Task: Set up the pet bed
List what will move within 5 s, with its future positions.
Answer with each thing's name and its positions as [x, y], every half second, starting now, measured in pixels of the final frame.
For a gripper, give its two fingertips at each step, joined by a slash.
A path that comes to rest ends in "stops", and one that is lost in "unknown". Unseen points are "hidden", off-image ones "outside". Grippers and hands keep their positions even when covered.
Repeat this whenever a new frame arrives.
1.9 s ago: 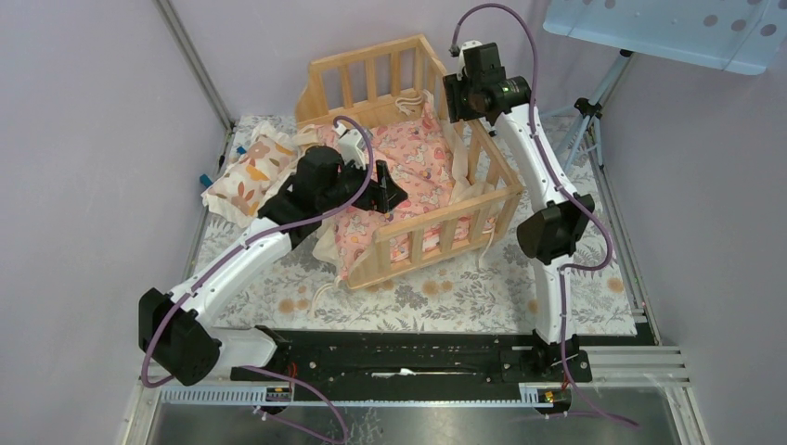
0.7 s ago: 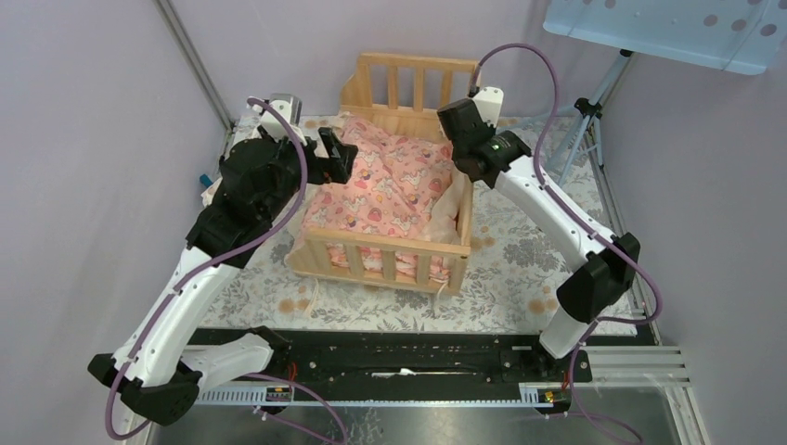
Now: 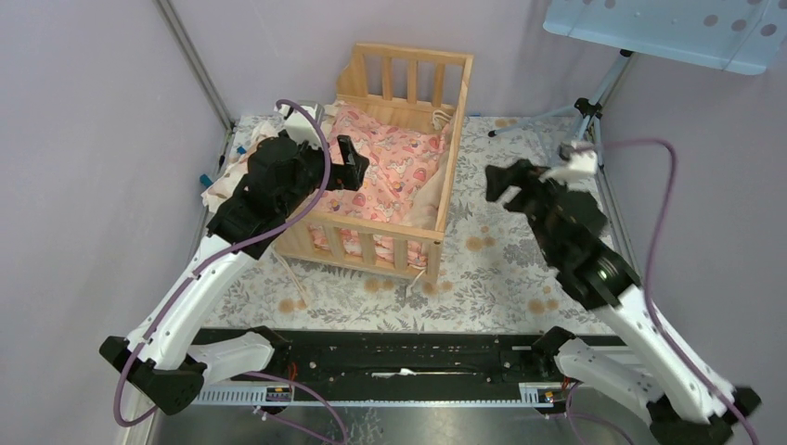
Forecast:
robot's left gripper: [330, 154]/[367, 159] [332, 159]/[368, 163] [336, 163]/[371, 167] [338, 165]/[372, 169] [339, 167]/[372, 171] stops
robot's right gripper: [486, 166]/[517, 170] [464, 262]/[477, 267] [450, 261]/[455, 267] [447, 260]/[450, 265] [443, 259]/[446, 264] [443, 262]/[443, 262] [458, 264]/[458, 264] [479, 250]/[479, 250] [462, 256]/[473, 263] [448, 261]/[455, 270] [442, 263]/[446, 269]

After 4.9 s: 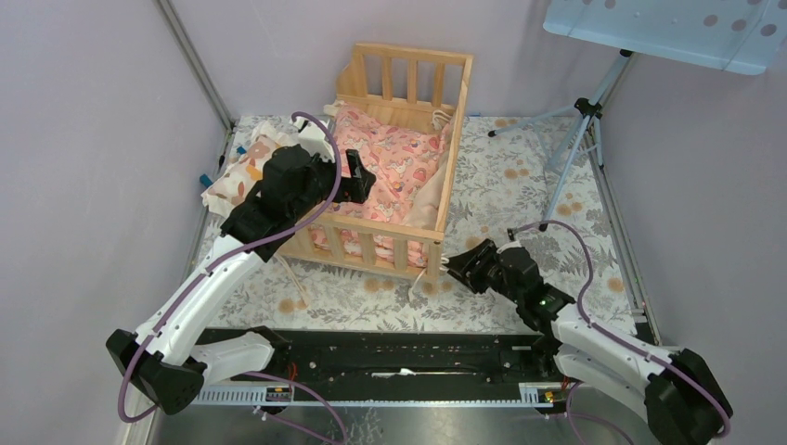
robot's left gripper: [341, 171]/[374, 176] [341, 171]/[374, 176] [337, 172]/[371, 177] [332, 179]/[362, 183] [312, 215]/[330, 214] [320, 253]/[330, 252] [306, 235]/[318, 233] [357, 283]/[374, 287] [391, 300]/[418, 315] [400, 286]/[424, 293] [416, 285]/[417, 285]
robot's right gripper: [443, 261]/[449, 269] [451, 257]/[453, 258] [476, 244]/[493, 249] [487, 238]/[509, 243] [475, 203]/[503, 207] [461, 176]/[490, 179] [466, 186]/[496, 188] [471, 233]/[499, 235] [471, 244]/[496, 248] [467, 248]/[492, 252] [466, 253]/[490, 258]

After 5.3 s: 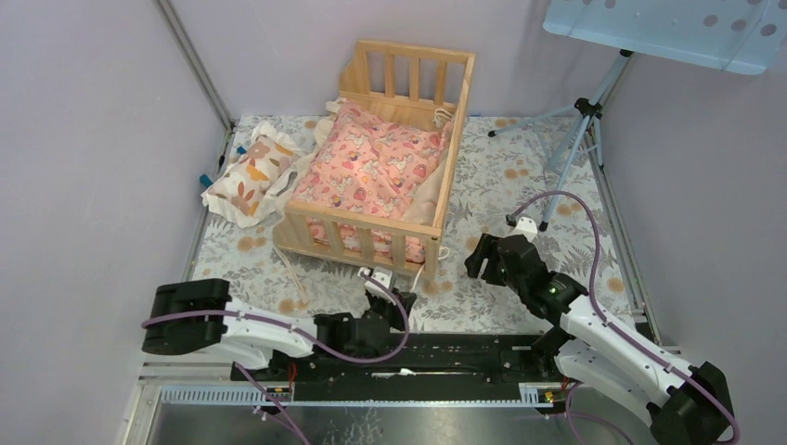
robot's left gripper: [414, 294]/[415, 294] [393, 327]/[394, 327] [378, 330]/[379, 330] [371, 327]/[372, 327] [372, 327]/[372, 327] [372, 325]/[372, 325] [373, 324]/[373, 324] [368, 332]/[369, 332] [373, 351]/[373, 351] [412, 356]/[412, 357] [437, 336]/[437, 336]
robot's right gripper: [467, 261]/[490, 266] [460, 270]/[484, 271] [447, 276]/[468, 267] [437, 281]/[454, 270] [428, 276]/[443, 265] [432, 268]/[438, 263] [440, 258]/[440, 258] [458, 260]/[458, 260] [457, 267]/[457, 267] [467, 290]/[467, 290] [459, 312]/[459, 312]

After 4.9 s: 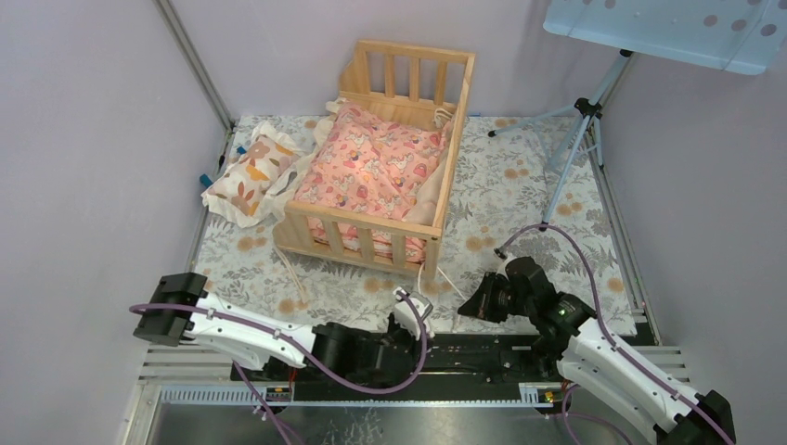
robot's left gripper: [432, 340]/[433, 340] [447, 323]/[448, 323] [471, 307]/[472, 308] [468, 296]/[469, 296] [461, 298]/[476, 299] [450, 302]/[481, 307] [441, 305]/[468, 310] [437, 308]/[457, 310] [443, 310]/[444, 310] [421, 311]/[421, 311] [409, 302]/[409, 302]
robot's right gripper: [460, 312]/[460, 312] [464, 297]/[476, 301] [488, 269]/[505, 275] [489, 267]/[507, 273] [489, 267]/[507, 272] [490, 266]/[508, 272] [489, 266]/[507, 271] [490, 265]/[508, 271] [490, 265]/[508, 271] [480, 264]/[497, 267] [474, 259]/[490, 257]

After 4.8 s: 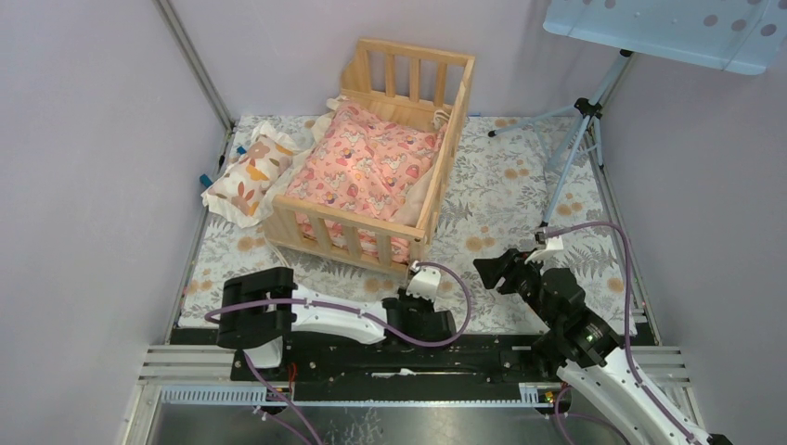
robot's right gripper: [475, 260]/[491, 259] [471, 259]/[489, 255] [455, 265]/[473, 254] [450, 271]/[466, 254] [441, 288]/[450, 269] [431, 308]/[436, 287] [425, 305]/[430, 288] [420, 299]/[427, 282] [417, 300]/[423, 285] [415, 298]/[420, 285] [412, 294]/[416, 286]

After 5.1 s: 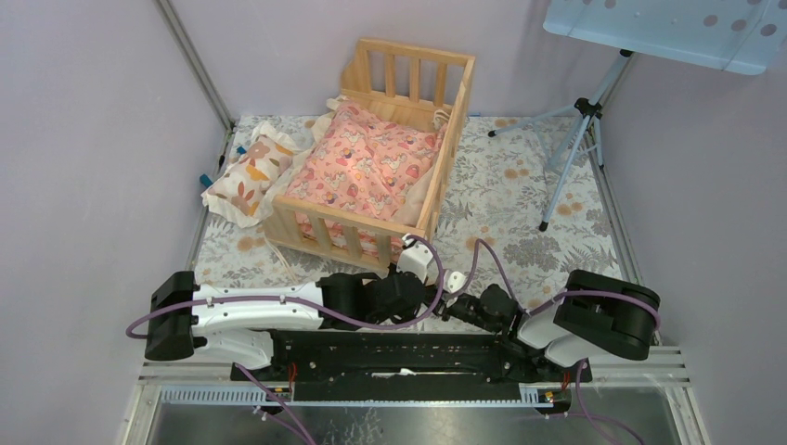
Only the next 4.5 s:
robot's left gripper: [419, 295]/[420, 295] [411, 289]/[430, 299] [400, 263]/[424, 270] [397, 271]/[414, 273] [413, 272]/[423, 272] [412, 280]/[422, 278] [410, 287]/[422, 286] [414, 284]/[425, 282] [420, 282]/[421, 282] [419, 280]/[419, 279]
robot's right gripper: [412, 292]/[413, 288] [412, 286]/[412, 286] [431, 296]/[431, 296] [430, 298]/[430, 298] [428, 301]/[428, 301] [428, 301]/[428, 301] [428, 300]/[428, 300] [429, 302]/[429, 302] [432, 299]/[432, 299] [434, 288]/[434, 288]

